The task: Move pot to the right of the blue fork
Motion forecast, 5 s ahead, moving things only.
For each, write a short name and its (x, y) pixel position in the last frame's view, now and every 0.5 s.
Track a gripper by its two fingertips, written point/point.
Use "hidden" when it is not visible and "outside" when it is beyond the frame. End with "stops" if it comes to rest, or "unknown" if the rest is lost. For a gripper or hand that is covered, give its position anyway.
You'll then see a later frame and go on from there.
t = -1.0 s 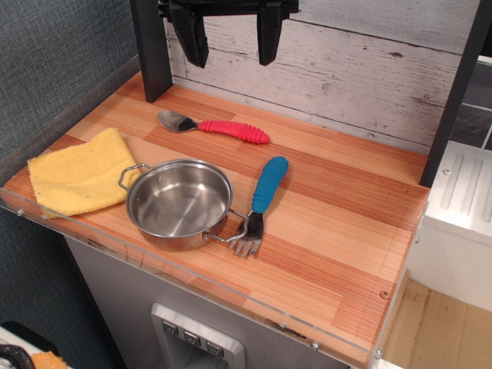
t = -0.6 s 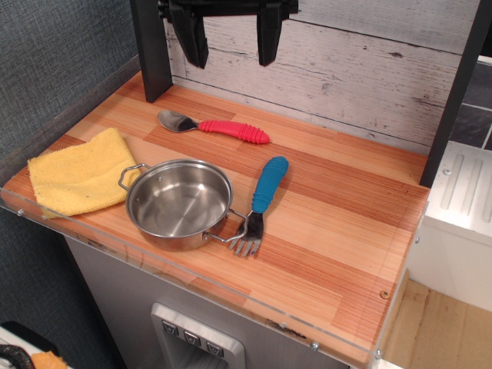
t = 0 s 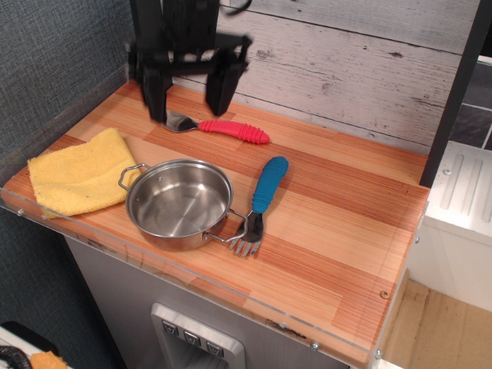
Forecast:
steel pot with two handles: (180, 204) (180, 203) (182, 201) (179, 205) (161, 207) (153, 186) (184, 164) (249, 176) (309, 207) (321, 216) (324, 220)
black robot gripper: (159, 121)/(217, 115) (168, 164)/(206, 144) (175, 186)/(206, 161) (177, 200)/(205, 175) (187, 196)/(197, 190) (189, 175)/(199, 168) (218, 152)/(227, 146) (278, 162)/(287, 156) (333, 191)/(341, 184) (345, 203)/(353, 195) (351, 208)/(358, 200)

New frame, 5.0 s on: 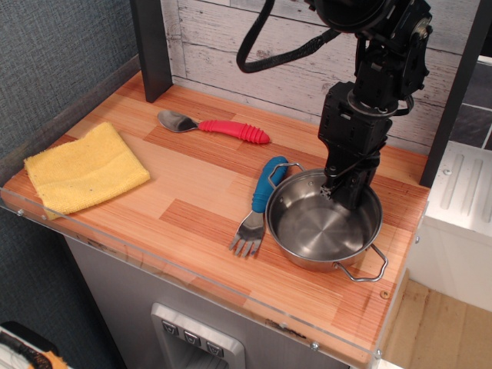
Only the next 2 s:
black robot gripper: (351, 208)/(358, 200) (347, 203)/(375, 176) (312, 160)/(356, 128) (258, 146)/(326, 136) (201, 155)/(284, 155)

